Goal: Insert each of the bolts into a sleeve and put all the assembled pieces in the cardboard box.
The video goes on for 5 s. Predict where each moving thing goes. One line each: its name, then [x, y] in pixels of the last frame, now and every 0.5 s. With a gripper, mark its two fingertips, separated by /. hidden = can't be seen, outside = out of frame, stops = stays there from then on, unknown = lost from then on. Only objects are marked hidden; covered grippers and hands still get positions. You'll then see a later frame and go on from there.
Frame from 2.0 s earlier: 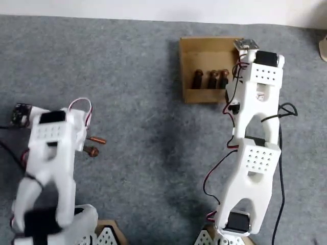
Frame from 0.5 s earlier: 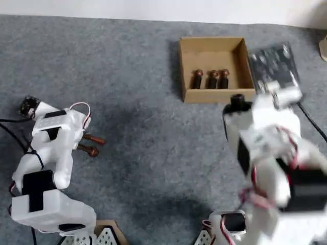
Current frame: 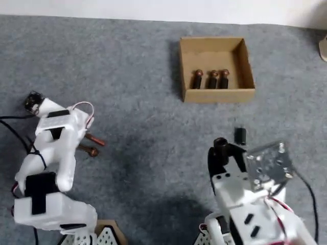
copper bolt: [89, 136] [112, 126] [126, 111] [143, 101] [170, 107] [172, 111] [173, 114] [179, 126] [194, 130] [200, 128] [204, 114]
black sleeve: [221, 149] [204, 135] [190, 131] [184, 127] [182, 127] [178, 131] [178, 132] [181, 133] [194, 131] [200, 129] [204, 114]
left gripper: [80, 135]/[84, 130] [103, 121]/[109, 117] [117, 102]/[123, 98] [134, 89]/[142, 85] [164, 93]/[173, 93] [165, 98]/[174, 96] [166, 102]/[176, 100] [162, 112]/[184, 115] [148, 119]/[193, 131] [138, 118]/[187, 127] [132, 115]/[183, 123]
right gripper: [213, 149]/[228, 145] [197, 134]/[210, 131] [183, 129]/[196, 126] [178, 125]/[190, 121] [175, 127]/[187, 122] [171, 130]/[183, 125] [171, 130]/[183, 126] [175, 132]/[188, 128] [188, 125]/[201, 122] [193, 124]/[206, 122] [197, 112]/[210, 109]

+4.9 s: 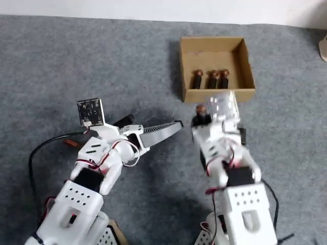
copper bolt: [202, 121] [213, 85] [211, 62] hidden hidden [223, 78] stops
black sleeve: [202, 121] [213, 86] [211, 63] hidden hidden [223, 80] [222, 80] stops
assembled bolt and sleeve: [224, 80] hidden hidden hidden hidden [232, 80] stops
left gripper: [132, 115]/[182, 123] [132, 115]/[183, 123] [132, 115]/[183, 123] [132, 115]/[183, 123] [132, 115]/[183, 123] [132, 115]/[183, 123] [132, 115]/[183, 123] [132, 115]/[183, 123] [132, 115]/[183, 123] [118, 116]/[167, 117] [84, 129]/[129, 108]
right gripper: [195, 118]/[208, 116] [208, 84]/[219, 82] [206, 62]/[217, 61] [211, 77]/[222, 76] [214, 81]/[233, 76] [238, 91]/[258, 85] [237, 118]/[257, 113] [232, 133]/[252, 129] [233, 136]/[247, 134] [235, 138]/[246, 138] [224, 141]/[234, 140]

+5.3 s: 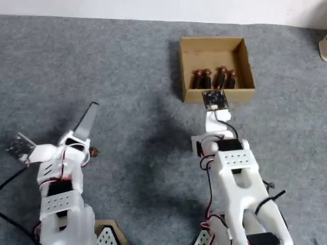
left gripper: [55, 146]/[97, 103] [56, 128]/[102, 103] [57, 111]/[106, 103] [60, 100]/[108, 111] [71, 115]/[96, 145] [79, 130]/[87, 171] [81, 136]/[94, 182] [82, 139]/[95, 188] [82, 141]/[91, 188] [83, 139]/[92, 182] [83, 138]/[89, 168]
right gripper: [206, 144]/[217, 142] [206, 147]/[216, 145] [206, 149]/[216, 148] [205, 152]/[216, 150] stops

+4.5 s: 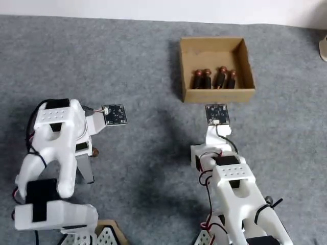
copper bolt: [82, 148] [82, 145] [82, 142] [83, 137] hidden hidden hidden hidden [151, 95] [154, 96] [163, 104]
black sleeve: hidden hidden hidden hidden hidden hidden [199, 136] [200, 120] [194, 122] [182, 126] [177, 127]
left gripper: [83, 139]/[92, 182] [83, 138]/[89, 168] [82, 137]/[86, 153] [83, 133]/[85, 140] [95, 128]/[97, 135] [109, 123]/[113, 128] [120, 115]/[126, 117] [139, 100]/[148, 103] [148, 84]/[159, 82] [149, 91]/[157, 88] [158, 97]/[166, 95]
right gripper: [205, 153]/[216, 151] [205, 153]/[216, 151] [205, 153]/[216, 151] [205, 153]/[216, 151] [205, 153]/[216, 151] [201, 146]/[212, 144] [194, 135]/[205, 133] [193, 117]/[205, 115] [186, 119]/[199, 116] [175, 123]/[187, 119] [171, 124]/[182, 121]

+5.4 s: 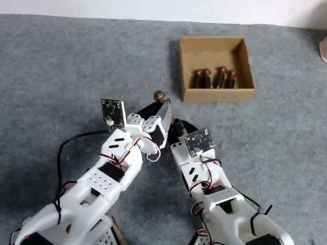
copper bolt: [166, 109] [165, 108] [167, 114] [173, 124] [182, 132] [197, 136] [212, 116] [219, 90] [220, 70] hidden hidden
black sleeve: [177, 128] [176, 128] [173, 131] [176, 132] [182, 133] [197, 136] [212, 116] hidden hidden hidden hidden
left gripper: [160, 101]/[169, 100] [159, 102]/[168, 99] [160, 107]/[170, 105] [162, 110]/[185, 114] [161, 112]/[194, 120] [149, 116]/[179, 119] [142, 116]/[157, 116] [141, 116]/[148, 115] stops
right gripper: [171, 125]/[182, 121] [170, 125]/[181, 121] [167, 128]/[178, 124] [169, 127]/[181, 123] [174, 127]/[187, 124] [189, 132]/[203, 129] [206, 113]/[218, 111] [214, 89]/[225, 88] [216, 72]/[226, 71] [217, 68]/[229, 67] [219, 74]/[233, 71]

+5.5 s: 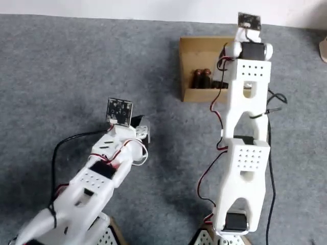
left gripper: [142, 116]/[147, 117] [141, 118]/[146, 119] [134, 121]/[139, 122] [105, 130]/[112, 131] [100, 147]/[106, 148] [90, 147]/[96, 148] [84, 151]/[90, 152] [81, 157]/[87, 158] [78, 161]/[85, 161] stops
right gripper: [221, 79]/[238, 76] [224, 84]/[241, 81] [227, 106]/[242, 104] [224, 137]/[238, 135] [219, 156]/[232, 156] [219, 160]/[232, 161] [220, 162]/[233, 163] [223, 162]/[236, 164] [226, 166]/[238, 169] [228, 174]/[240, 177] [228, 174]/[240, 177]

